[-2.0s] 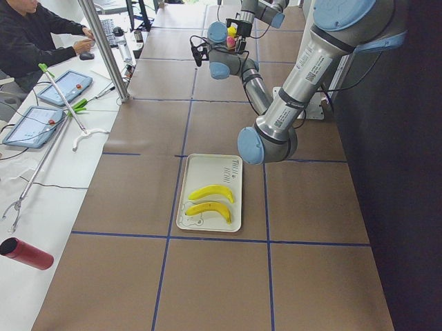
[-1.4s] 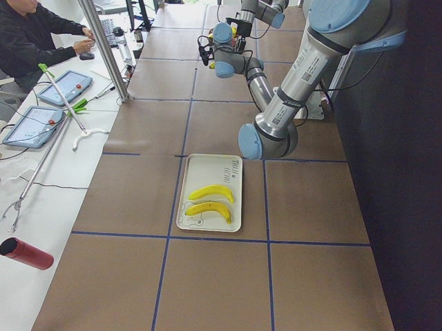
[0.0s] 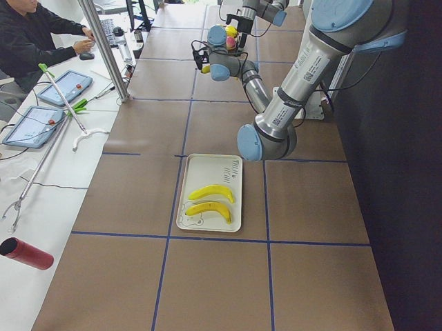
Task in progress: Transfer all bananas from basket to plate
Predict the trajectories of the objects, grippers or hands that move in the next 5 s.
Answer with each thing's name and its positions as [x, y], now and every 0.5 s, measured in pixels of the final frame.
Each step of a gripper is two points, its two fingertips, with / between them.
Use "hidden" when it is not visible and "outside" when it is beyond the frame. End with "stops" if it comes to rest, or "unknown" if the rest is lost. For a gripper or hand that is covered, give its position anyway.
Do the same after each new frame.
yellow banana: [219, 69] [208, 107] [209, 134] [211, 160] [213, 176] stops
robot's left gripper: [216, 71]/[214, 66] [203, 106]/[201, 101] [206, 155]/[204, 150] [208, 172]/[206, 168] [208, 178]/[205, 168] [207, 168]/[203, 152] [207, 148]/[203, 133] [207, 141]/[202, 126] stops
robot's right gripper: [240, 58]/[237, 58] [242, 51]/[240, 52] [242, 48]/[239, 49] [241, 48]/[239, 48] [238, 46]/[236, 46] [232, 40]/[232, 39] [233, 31]/[231, 26] [232, 29]/[230, 23] [229, 33]/[227, 27] [227, 35]/[226, 29] [227, 36]/[226, 31]

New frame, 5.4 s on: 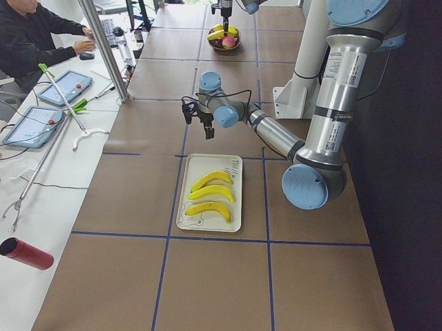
yellow banana: [222, 34] [222, 27] [222, 21] [217, 21] [222, 38] [228, 55] [230, 57] [231, 58] [231, 58] [231, 59] [221, 67]
robot's left gripper: [208, 138]/[203, 123] [208, 137]/[203, 122] [208, 136]/[202, 121] [208, 125]/[202, 111] [211, 100]/[205, 85] [214, 82]/[209, 65] [222, 70]/[218, 52] [224, 66]/[221, 49] [229, 63]/[227, 52] [230, 62]/[229, 55] [224, 65]/[222, 58]
robot's right gripper: [227, 36]/[226, 32] [227, 33]/[226, 31] [227, 21]/[225, 19] [221, 22]/[221, 21] [221, 39]/[221, 39] [234, 58]/[233, 58] [237, 60]/[236, 60] [238, 58]/[237, 59] [239, 58]/[237, 59] [239, 58]/[237, 58] [242, 50]/[238, 53]

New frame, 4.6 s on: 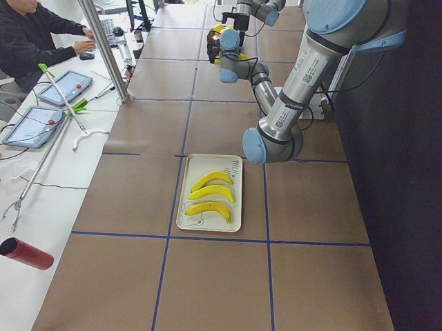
yellow banana: [231, 59] [219, 69] [211, 85] [210, 112] [210, 139] [209, 159] [209, 162] [209, 164] stops
robot's left gripper: [230, 62]/[228, 55] [219, 68]/[218, 61] [200, 101]/[199, 95] [198, 131]/[197, 125] [205, 155]/[203, 150] [208, 165]/[206, 159] [209, 167]/[205, 155] [208, 157]/[204, 143] [200, 154]/[199, 138] [188, 162]/[188, 145] [172, 195]/[177, 174]
robot's right gripper: [240, 57]/[237, 58] [243, 49]/[239, 51] [246, 42]/[243, 44] [243, 38]/[240, 40] [235, 32]/[234, 34] [229, 26]/[228, 28] [224, 23]/[223, 24] [215, 18]/[214, 17] [214, 4]/outside outside outside

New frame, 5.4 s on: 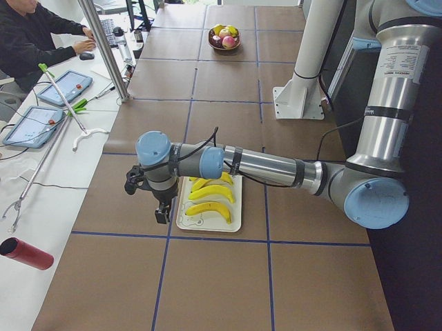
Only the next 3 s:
robot's left gripper: [172, 228]/[178, 204] [189, 243]/[194, 218] [193, 244]/[197, 218] [192, 243]/[196, 217] [192, 243]/[196, 217] [192, 245]/[196, 219] [195, 249]/[199, 223]

